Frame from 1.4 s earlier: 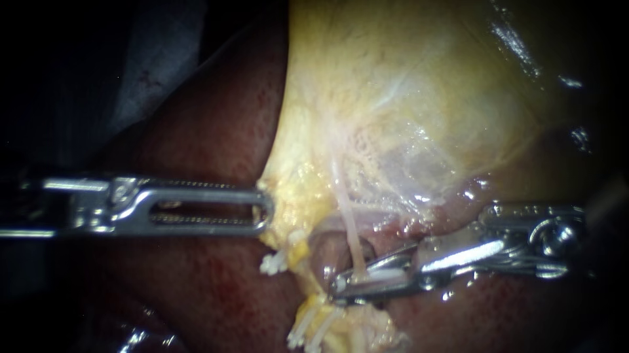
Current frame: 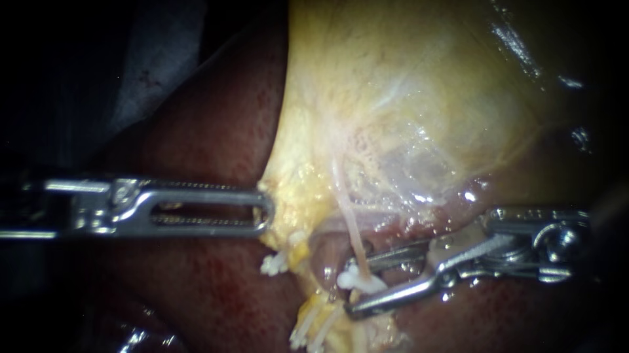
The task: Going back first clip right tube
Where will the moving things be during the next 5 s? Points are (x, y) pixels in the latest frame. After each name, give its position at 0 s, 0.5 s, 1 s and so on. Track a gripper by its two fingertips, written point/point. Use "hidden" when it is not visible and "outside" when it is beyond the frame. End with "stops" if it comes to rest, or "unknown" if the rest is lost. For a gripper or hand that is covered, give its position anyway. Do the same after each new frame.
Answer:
white surgical clip: (361, 280) (358, 280) (355, 280) (357, 283) (363, 287) (362, 287) (362, 286) (363, 286) (363, 286) (368, 285) (374, 286)
yellow gallbladder: (418, 110) (418, 110) (418, 110) (418, 110) (418, 110) (418, 110) (418, 110) (418, 110) (420, 109) (425, 110) (434, 110)
left gripper: (272, 215)/(268, 209) (272, 215)/(268, 209) (272, 215)/(268, 209) (273, 215)/(269, 209) (273, 215)/(269, 209) (273, 216)/(269, 210) (272, 214)/(268, 208) (271, 211)/(267, 205) (273, 209)/(269, 203) (289, 214)/(285, 208) (321, 220)/(317, 214)
right gripper: (349, 266)/(349, 312) (349, 265)/(350, 312) (349, 263)/(351, 312) (342, 265)/(345, 316) (331, 268)/(334, 323) (335, 261)/(340, 315) (378, 228)/(384, 288) (410, 192)/(423, 257) (415, 169)/(430, 239) stops

